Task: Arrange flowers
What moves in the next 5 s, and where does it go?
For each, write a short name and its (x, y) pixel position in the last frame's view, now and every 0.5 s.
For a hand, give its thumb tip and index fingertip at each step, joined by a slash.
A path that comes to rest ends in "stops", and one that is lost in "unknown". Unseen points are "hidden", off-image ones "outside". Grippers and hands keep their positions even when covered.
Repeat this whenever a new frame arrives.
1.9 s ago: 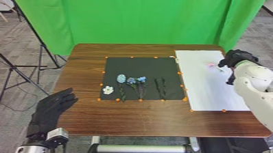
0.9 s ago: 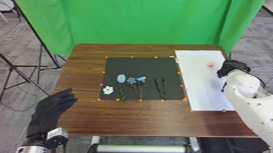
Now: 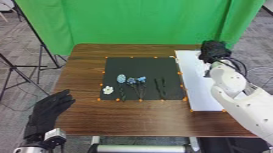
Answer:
white carnation flower head: (202, 56) (172, 56) (160, 67) (160, 72) (159, 73) stops
right robot hand: (204, 60)/(200, 58) (174, 60)/(171, 59) (163, 71)/(159, 70) (163, 75)/(160, 74) (163, 76)/(159, 74) (164, 75)/(154, 73) (196, 62)/(188, 62) (207, 68)/(200, 69) (211, 70)/(205, 72) (213, 70)/(209, 70) (214, 71)/(210, 71)

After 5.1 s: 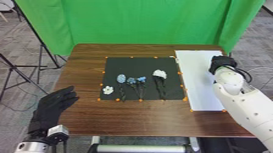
pink flower head: hidden hidden (176, 83) (171, 86) (170, 86) (168, 87) (168, 86) (168, 86) (169, 87) stops
left robot hand: (70, 101)/(79, 98) (68, 102)/(78, 99) (68, 102)/(78, 99) (69, 102)/(78, 99) (69, 102)/(79, 98) (67, 104)/(77, 101) (67, 105)/(77, 101) (68, 105)/(78, 101) (68, 105)/(78, 101) (69, 105)/(79, 101) (64, 106)/(74, 103)
right robot hand: (214, 71)/(211, 71) (199, 69)/(195, 68) (178, 86)/(174, 84) (173, 88)/(169, 84) (172, 88)/(168, 83) (172, 88)/(166, 82) (172, 88)/(166, 82) (172, 88)/(166, 82) (172, 88)/(166, 82) (173, 88)/(166, 83) (193, 71)/(192, 64)

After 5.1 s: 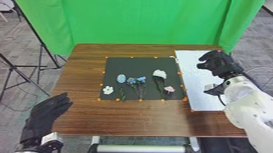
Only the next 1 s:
left robot hand: (63, 107)/(73, 103) (60, 99)/(70, 95) (57, 90)/(67, 85)
right robot hand: (197, 66)/(199, 60) (212, 79)/(207, 66) (218, 74)/(217, 67)

